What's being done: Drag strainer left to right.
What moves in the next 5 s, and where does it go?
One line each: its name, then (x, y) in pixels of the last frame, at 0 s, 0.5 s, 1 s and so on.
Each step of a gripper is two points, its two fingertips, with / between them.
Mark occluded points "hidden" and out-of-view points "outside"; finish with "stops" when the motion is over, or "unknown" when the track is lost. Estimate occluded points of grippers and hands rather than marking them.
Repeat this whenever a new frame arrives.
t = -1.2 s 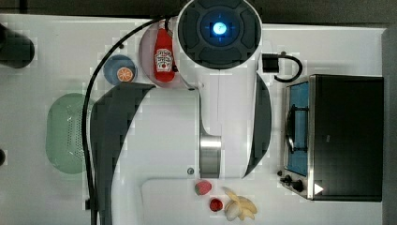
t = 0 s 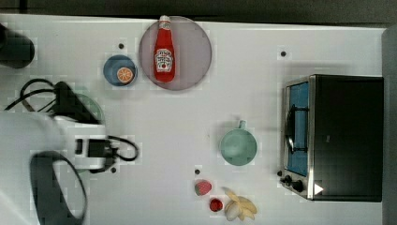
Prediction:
green oval strainer: (76, 134) (76, 134) (76, 134) (79, 134) (82, 135) (83, 136) (99, 134) (130, 132) (161, 131) (182, 129) (188, 129)
gripper: (106, 151)/(81, 120) (73, 158)/(60, 127) (79, 153)/(76, 124) (95, 146)/(95, 121) (102, 153)/(102, 129) (100, 153)/(99, 128) (121, 144)/(123, 119) (150, 143)/(152, 119) (179, 142)/(182, 117) (198, 141)/(199, 116) (206, 139)/(205, 114)

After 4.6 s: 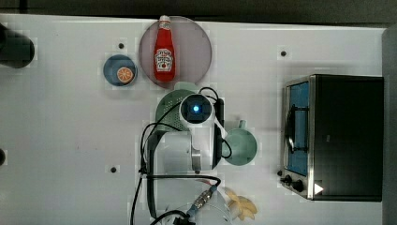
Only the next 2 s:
gripper: (200, 141)/(201, 116) (206, 139)/(204, 114) (191, 131)/(179, 107) (216, 90)/(190, 63) (261, 97)/(226, 63)

